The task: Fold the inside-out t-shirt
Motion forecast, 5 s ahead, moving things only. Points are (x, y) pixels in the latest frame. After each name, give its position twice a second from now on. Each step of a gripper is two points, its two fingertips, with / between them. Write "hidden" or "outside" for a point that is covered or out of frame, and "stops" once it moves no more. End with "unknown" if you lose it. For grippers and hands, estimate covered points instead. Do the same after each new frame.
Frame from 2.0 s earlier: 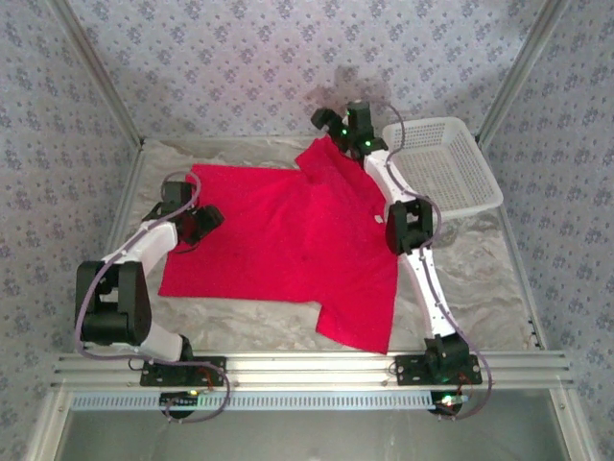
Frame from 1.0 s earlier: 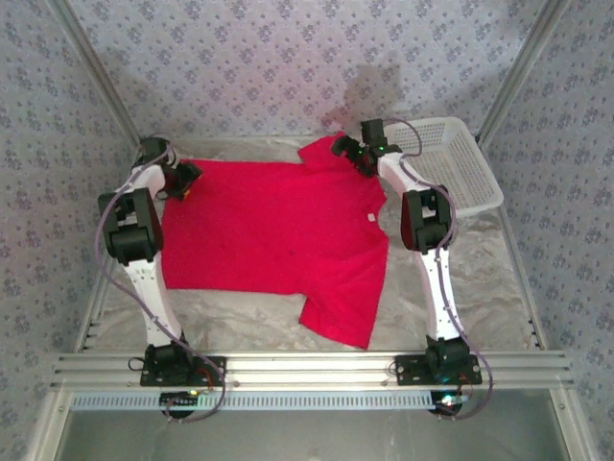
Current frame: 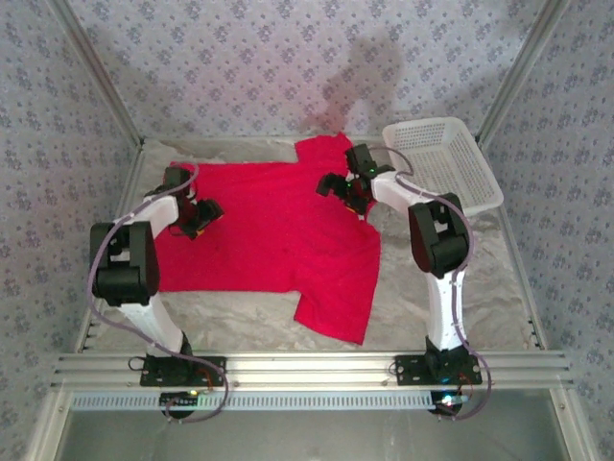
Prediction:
red t-shirt: (276, 232) (277, 222) (277, 222) (277, 222) (278, 221) (279, 220) (278, 221) (273, 225) (269, 228) (279, 243) (291, 251)
robot's left gripper: (204, 230)/(219, 216) (202, 217)/(220, 202) (147, 267)/(157, 251) (159, 270)/(159, 270) (156, 255)/(156, 255) (157, 256)/(157, 256) (146, 223)/(146, 223) (70, 120)/(70, 120) (14, 98)/(14, 98) (156, 146)/(156, 146) (180, 185)/(191, 173)
robot's right gripper: (322, 192)/(348, 206) (343, 180)/(368, 194) (329, 194)/(359, 203) (343, 244)/(366, 249) (348, 320)/(365, 319) (351, 324)/(361, 324) (358, 249)/(358, 249) (410, 129)/(410, 129) (514, 106)/(514, 106) (395, 98)/(395, 98) (347, 152)/(369, 160)

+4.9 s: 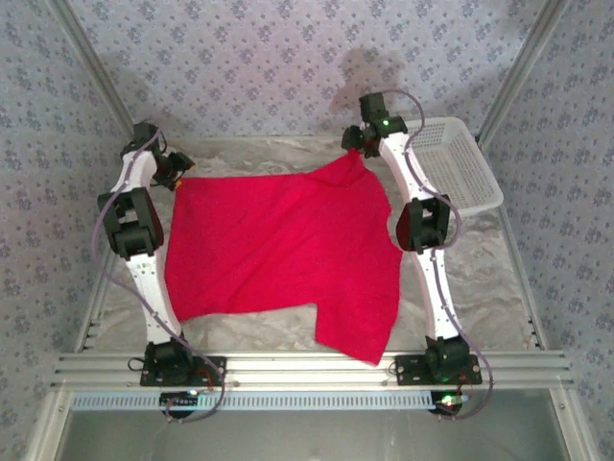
red t-shirt: (291, 251) (291, 251) (287, 251) (285, 252) (285, 252) (285, 252) (285, 252) (285, 251) (285, 249) (284, 224) (281, 211)
robot's left gripper: (180, 181)/(191, 168) (202, 214)/(211, 202) (191, 247)/(201, 232) (192, 228)/(208, 217) (198, 220)/(212, 209) (200, 222)/(214, 211) (199, 222)/(213, 211) (199, 222)/(213, 212) (203, 218)/(215, 205) (197, 201)/(207, 188) (193, 182)/(203, 170)
robot's right gripper: (349, 142)/(365, 146) (341, 175)/(362, 185) (355, 239)/(378, 249) (343, 195)/(358, 201) (330, 180)/(341, 185) (331, 181)/(336, 185) (332, 174)/(332, 174) (307, 123)/(324, 139) (315, 157)/(339, 172) (324, 169)/(347, 184) (325, 145)/(347, 160)

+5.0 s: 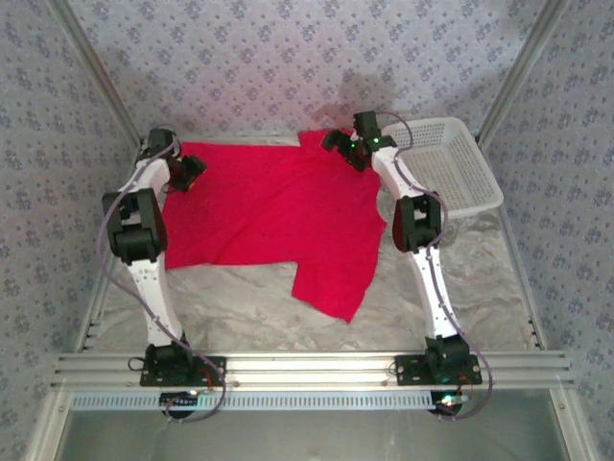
red t-shirt: (281, 211) (281, 211) (281, 211) (281, 211) (281, 211) (283, 218) (282, 219) (282, 219) (285, 224) (288, 229) (287, 222)
robot's left gripper: (193, 182)/(203, 170) (156, 244)/(161, 234) (161, 261)/(166, 249) (162, 269)/(167, 254) (165, 257)/(165, 257) (151, 260)/(151, 260) (163, 267)/(163, 267) (160, 265)/(160, 265) (155, 265)/(155, 265) (153, 269)/(153, 269) (155, 243)/(155, 243)
robot's right gripper: (325, 145)/(347, 160) (313, 192)/(345, 197) (342, 253)/(375, 258) (342, 256)/(375, 260) (329, 265)/(360, 273) (347, 267)/(377, 279) (350, 286)/(377, 290) (357, 316)/(373, 318) (373, 317)/(373, 317) (386, 320)/(387, 320) (378, 251)/(378, 251)

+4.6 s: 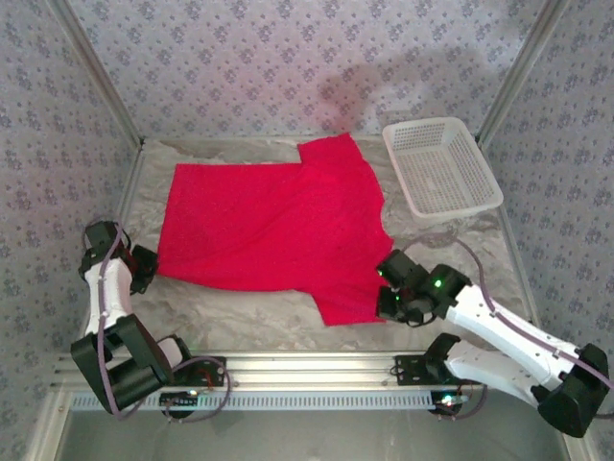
red t-shirt: (289, 230) (286, 220) (283, 211) (281, 204) (281, 204) (278, 204) (278, 215) (279, 226) (280, 232) stops
robot's left gripper: (154, 270)/(154, 270) (155, 235)/(155, 235) (157, 216)/(157, 216) (163, 215)/(168, 209) (162, 240)/(172, 226) (181, 241)/(187, 228) (171, 266)/(175, 252) (176, 264)/(185, 251) stops
robot's right gripper: (385, 312)/(385, 312) (377, 239)/(377, 239) (375, 201)/(375, 201) (368, 193)/(369, 193) (356, 222)/(371, 227) (355, 242)/(362, 245) (370, 270)/(373, 271) (341, 255)/(360, 257) (332, 261)/(342, 262) (329, 240)/(329, 240) (311, 209)/(329, 207)

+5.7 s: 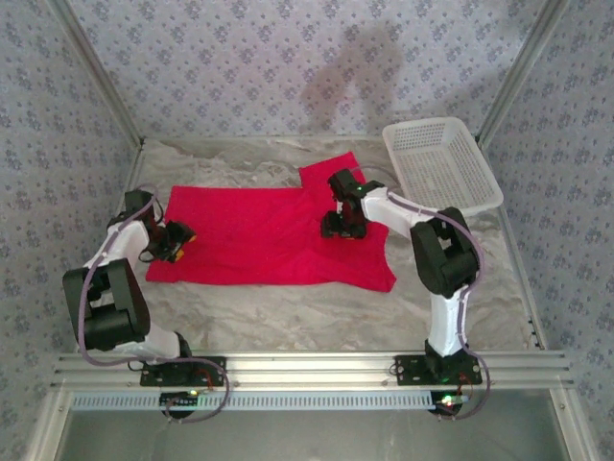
red t-shirt: (280, 231) (280, 231) (280, 231) (280, 231) (280, 232) (286, 238) (296, 247) (296, 247) (296, 247) (289, 247) (283, 246)
robot's left gripper: (182, 251)/(192, 239) (179, 251)/(188, 238) (179, 251)/(188, 238) (180, 252)/(189, 238) (186, 248)/(193, 235) (178, 259)/(182, 244) (164, 248)/(170, 231) (175, 189)/(181, 180) (185, 205)/(192, 196) (182, 197)/(182, 197) (165, 197)/(165, 197)
robot's right gripper: (328, 235)/(347, 236) (326, 204)/(345, 205) (339, 232)/(359, 233) (331, 209)/(351, 212) (339, 255)/(359, 261) (349, 261)/(368, 270) (364, 253)/(390, 265) (343, 170)/(368, 176) (339, 181)/(363, 186) (334, 197)/(356, 201) (325, 179)/(348, 184)

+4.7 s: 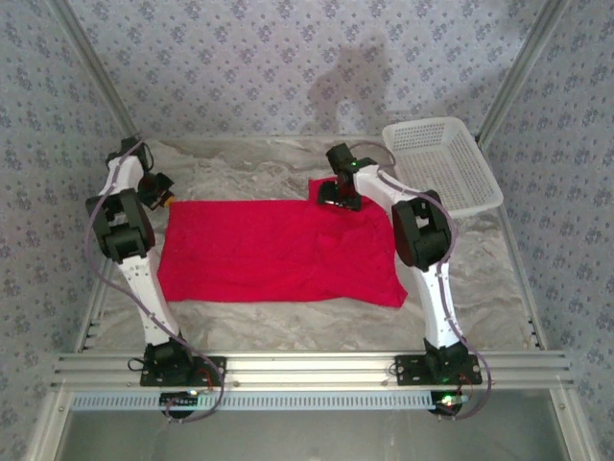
red t-shirt: (285, 247) (281, 245) (281, 244) (281, 243) (280, 243) (277, 247) (275, 250) (274, 253) stops
robot's left gripper: (170, 202)/(170, 202) (170, 190)/(170, 190) (173, 189)/(173, 189) (173, 188)/(173, 188) (171, 177)/(171, 177) (165, 197)/(165, 197) (152, 207)/(152, 207) (152, 232)/(152, 232) (146, 235)/(146, 235) (143, 257)/(149, 247) (188, 222)/(196, 214)
robot's right gripper: (325, 202)/(347, 207) (334, 164)/(356, 170) (337, 161)/(355, 167) (349, 158)/(349, 158) (347, 132)/(347, 132) (352, 156)/(352, 156) (374, 196)/(374, 196) (382, 228)/(382, 228) (395, 230)/(395, 230) (385, 249)/(397, 258) (334, 234)/(350, 236)

